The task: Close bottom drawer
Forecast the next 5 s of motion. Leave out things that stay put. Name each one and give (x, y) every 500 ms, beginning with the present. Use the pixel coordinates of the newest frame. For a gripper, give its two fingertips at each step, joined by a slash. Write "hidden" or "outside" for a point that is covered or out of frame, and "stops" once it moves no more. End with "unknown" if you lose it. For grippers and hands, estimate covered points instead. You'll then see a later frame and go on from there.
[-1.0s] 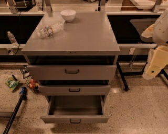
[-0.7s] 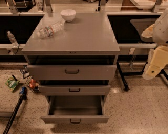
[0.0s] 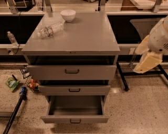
robot gripper: (136, 52)/(135, 71) (122, 77)/(122, 84) (113, 87)/(115, 90) (108, 90)/(109, 93) (104, 93)/(105, 96) (99, 104)/(100, 107) (94, 111)/(94, 113) (91, 112)/(92, 115) (91, 113)/(91, 115) (89, 117)/(89, 119) (88, 120)/(88, 123)

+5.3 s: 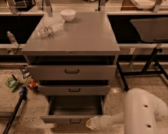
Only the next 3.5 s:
grey drawer with black handle: (75, 109) (75, 109) (75, 108) (75, 106) (75, 104) (76, 102) (76, 100) (76, 100)
robot gripper: (87, 122)/(86, 125) (87, 121)/(86, 124) (87, 119)/(86, 122) (88, 116)/(87, 118) (89, 112)/(87, 115) (89, 109)/(88, 111) (89, 104)/(87, 107) (89, 106)/(87, 109)

